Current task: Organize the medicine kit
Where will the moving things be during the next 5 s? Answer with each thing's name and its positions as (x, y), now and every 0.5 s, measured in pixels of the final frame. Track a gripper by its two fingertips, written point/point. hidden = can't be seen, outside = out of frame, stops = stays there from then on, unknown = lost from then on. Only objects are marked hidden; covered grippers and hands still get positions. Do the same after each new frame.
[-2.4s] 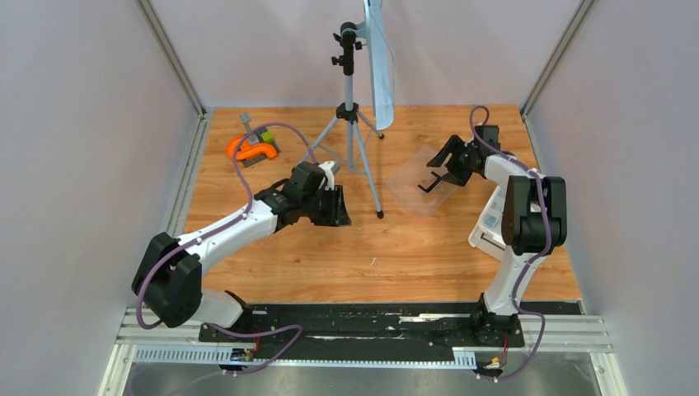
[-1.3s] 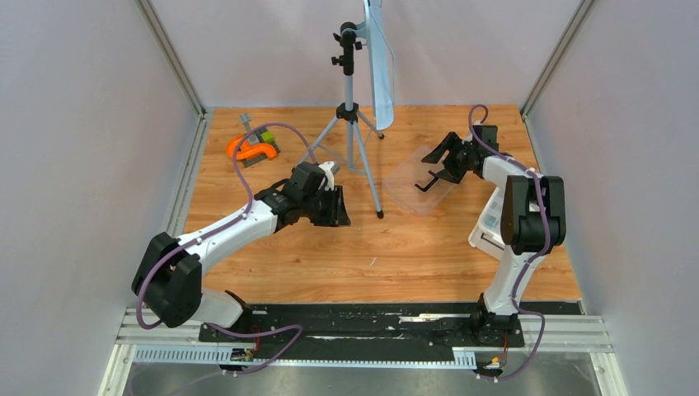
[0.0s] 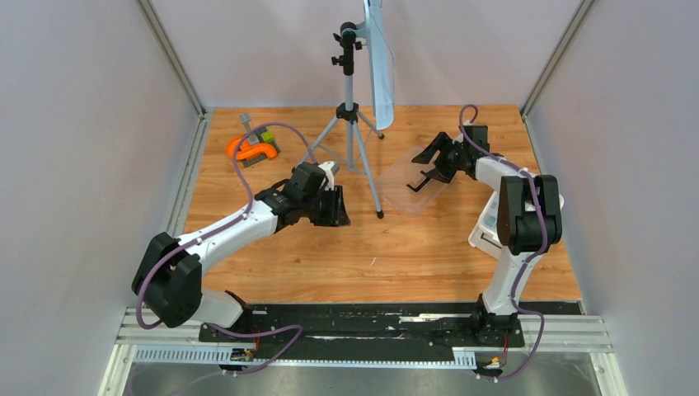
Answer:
robot's right gripper: (414, 160)/(427, 173) (415, 158)/(427, 171) (416, 164)/(431, 176) (411, 167)/(427, 178) (431, 171)/(449, 182) (442, 180)/(459, 194) (433, 187)/(451, 200) (435, 185)/(453, 198) (438, 175)/(456, 183) (434, 184)/(453, 193) (435, 185)/(451, 193)

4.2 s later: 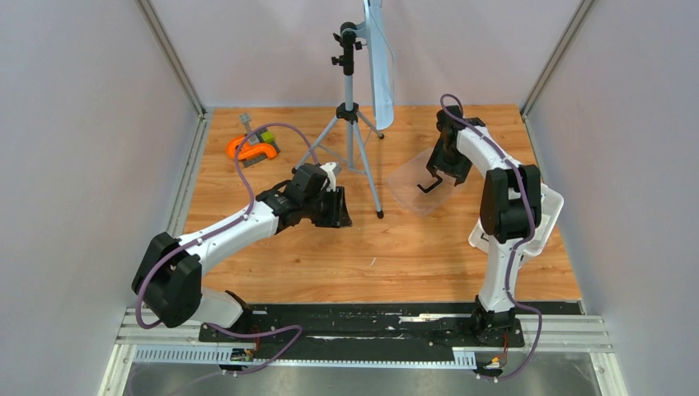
clear plastic lid with black handle: (424, 182) (423, 182) (423, 182) (425, 183) (430, 186) (433, 188) (434, 189) (437, 191) (440, 193) stops
robot's left gripper: (341, 223)/(352, 223) (341, 224)/(351, 225) (340, 224)/(350, 225) (340, 225)/(350, 225) (340, 225)/(350, 225) (340, 225)/(350, 225) (340, 225)/(350, 225) (340, 225)/(350, 225) (340, 225)/(350, 225) (340, 225)/(350, 226) (363, 222)/(373, 225)
robot's right gripper: (437, 176)/(456, 184) (434, 185)/(452, 194) (434, 185)/(451, 192) (440, 185)/(451, 188) (443, 187)/(454, 188) (448, 188)/(455, 187) (449, 187)/(457, 186) (451, 191)/(458, 190) (456, 191)/(457, 190) (455, 188)/(460, 187) (457, 175)/(477, 182)

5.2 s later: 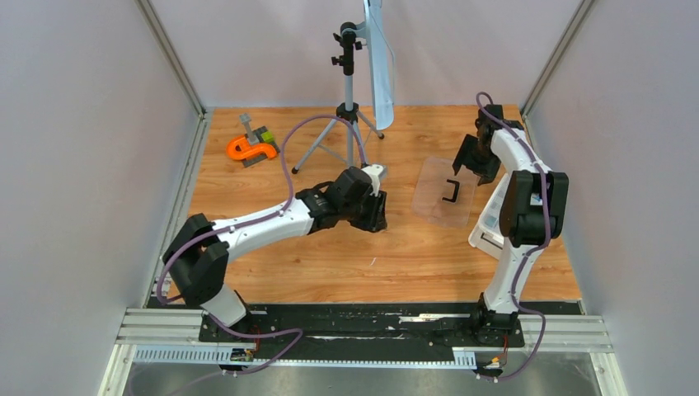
clear plastic lid with black handle: (444, 191) (439, 192) (434, 193) (429, 194) (428, 194) (427, 194) (427, 194) (429, 195) (431, 197) stops
robot's left gripper: (377, 222)/(387, 226) (404, 215)/(419, 222) (421, 206)/(436, 213) (425, 199)/(440, 203) (437, 184)/(453, 185) (435, 189)/(451, 190) (434, 191)/(450, 189) (435, 192)/(450, 188) (437, 192)/(452, 189) (439, 193)/(453, 191) (447, 190)/(460, 190)
robot's right gripper: (458, 174)/(479, 183) (456, 169)/(478, 183) (448, 167)/(466, 182) (437, 171)/(455, 186) stops

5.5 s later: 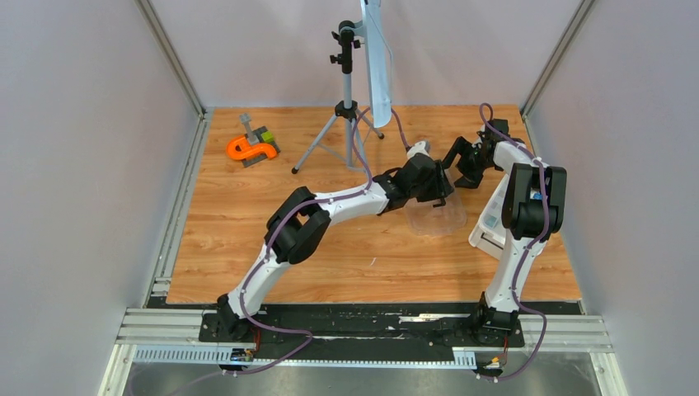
clear plastic lid with black handle: (434, 201) (432, 203) (431, 204) (423, 205) (417, 205) (417, 205) (416, 205) (415, 205) (418, 204) (422, 204) (427, 207)
robot's left gripper: (437, 191)/(452, 188) (430, 193)/(445, 188) (421, 199)/(436, 195) (412, 200)/(428, 196) (424, 193)/(440, 188) (418, 199)/(434, 194) (420, 198)/(436, 193) (421, 199)/(437, 193) (427, 198)/(441, 193) stops
robot's right gripper: (437, 170)/(455, 185) (437, 171)/(454, 186) (436, 175)/(451, 193) (434, 186)/(447, 206) (434, 183)/(447, 204) (446, 181)/(456, 195) (449, 191)/(451, 194) stops

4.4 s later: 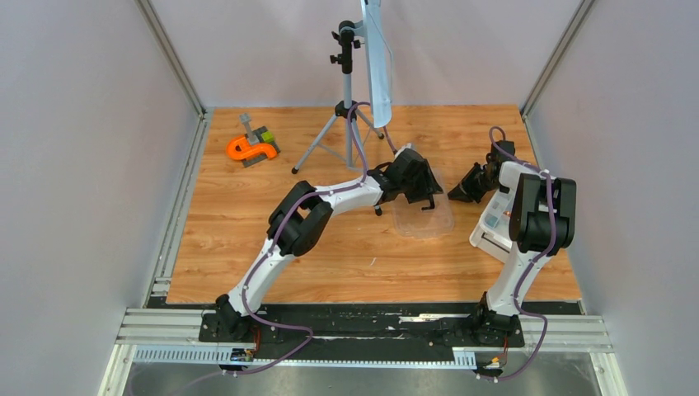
clear plastic lid with black handle: (422, 203) (426, 206) (430, 209) (430, 211) stops
robot's left gripper: (430, 197)/(443, 192) (431, 196)/(444, 190) (435, 197)/(447, 191) (436, 197)/(447, 192) (444, 188)/(453, 184) (435, 194)/(447, 188) (426, 200)/(440, 192) (427, 201)/(440, 193) (430, 202)/(443, 193) (434, 200)/(445, 193) (435, 199)/(446, 192)

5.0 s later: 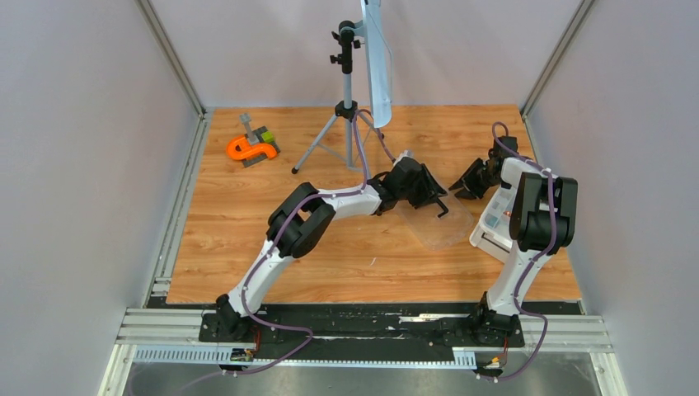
clear plastic lid with black handle: (435, 213) (423, 219) (420, 224) (416, 233) (415, 239) stops
white medicine kit box: (518, 219) (520, 222) (524, 227) (527, 230) stops
robot's left gripper: (435, 199)/(445, 192) (423, 205)/(436, 199) (417, 208)/(430, 202) (414, 213)/(428, 208) (412, 222)/(426, 218) (416, 229)/(430, 225) (412, 225)/(426, 221) stops
robot's right gripper: (450, 189)/(455, 194) (446, 199)/(449, 204) (445, 206)/(446, 208) (442, 213)/(442, 214) (444, 218)/(444, 220) (447, 220)/(448, 221) (451, 212)/(452, 213) (451, 212)/(452, 213) (450, 211)/(453, 213) (447, 210)/(451, 214) (444, 210)/(449, 216)

